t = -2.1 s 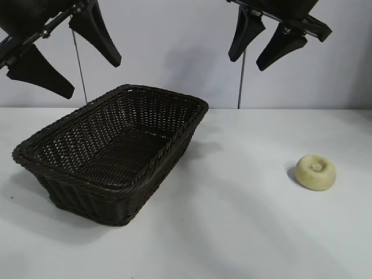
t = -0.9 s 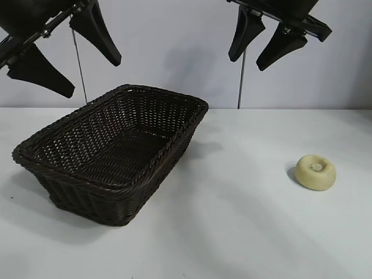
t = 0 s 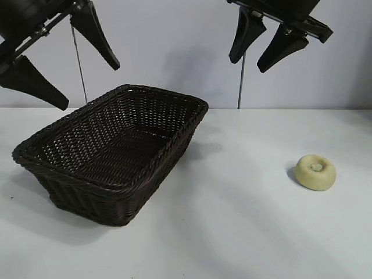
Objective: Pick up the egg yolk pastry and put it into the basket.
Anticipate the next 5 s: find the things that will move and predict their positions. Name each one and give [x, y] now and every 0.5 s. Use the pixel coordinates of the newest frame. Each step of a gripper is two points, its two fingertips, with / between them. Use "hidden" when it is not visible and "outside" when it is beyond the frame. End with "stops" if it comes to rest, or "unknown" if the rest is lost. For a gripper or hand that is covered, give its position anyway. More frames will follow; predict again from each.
dark wicker basket: [112, 152] [112, 152] [112, 152] [112, 152] [112, 152] [112, 152] [112, 152] [112, 152] [141, 153] [130, 154] [121, 153]
left gripper: [66, 108]/[117, 68] [51, 115]/[104, 71] [28, 134]/[81, 82] [16, 144]/[68, 88] [20, 158]/[75, 105] [14, 180]/[66, 127] [33, 192]/[77, 153] [52, 198]/[86, 175] [74, 194]/[88, 185] [63, 194]/[74, 182] [41, 186]/[52, 175]
right gripper: [233, 62]/[262, 71] [234, 64]/[263, 73] [236, 65]/[264, 74] [237, 66]/[265, 75] [237, 68]/[266, 76] [237, 68]/[266, 77] stops

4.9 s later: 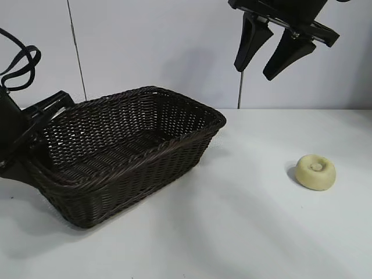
dark wicker basket: [120, 153] [126, 153] [137, 116] [146, 150] [164, 146] [167, 158] [168, 161] stops
left gripper: [41, 186]/[51, 174] [40, 187]/[53, 179] [45, 138]/[59, 133] [53, 155]/[67, 152] [74, 152]/[87, 148] [80, 164]/[93, 161] [80, 164]/[98, 160] [65, 150]/[110, 140] [59, 123]/[101, 109] [48, 80]/[91, 61] [68, 90]/[110, 61]

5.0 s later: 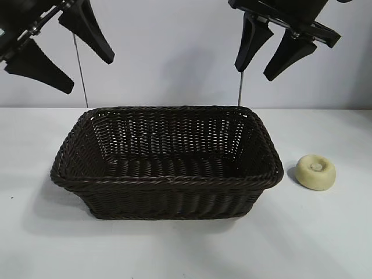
pale yellow egg yolk pastry: [316, 173] [316, 173] [316, 173] [316, 173] [316, 173] [316, 173] [316, 173] [318, 159] [320, 144] [317, 95] [260, 98]
left gripper: [70, 91]/[111, 61] [69, 100]/[110, 70] [68, 106]/[109, 78] [68, 106]/[110, 77] [69, 106]/[110, 77] [69, 106]/[110, 77] [69, 106]/[110, 77] [68, 107]/[110, 78] stops
right gripper: [239, 71]/[269, 80] [239, 71]/[269, 80] [255, 73]/[285, 81] [284, 76]/[314, 83] [313, 78]/[344, 84] [315, 124]/[348, 129] [302, 144]/[348, 152] [308, 146]/[340, 148] [316, 145]/[332, 142] [313, 100]/[327, 95] [256, 103]/[269, 98]

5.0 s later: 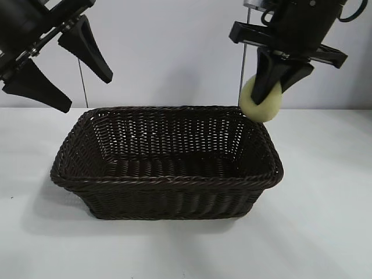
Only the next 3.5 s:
pale yellow egg yolk pastry: [260, 98] [212, 113] [199, 151] [198, 165] stops
right gripper: [256, 103]/[269, 98] [208, 118]/[221, 112] [193, 142]/[212, 142] [190, 108]/[218, 112] [232, 84]/[260, 90] [257, 75]/[286, 80] [260, 73]/[288, 79] [260, 73]/[288, 78]

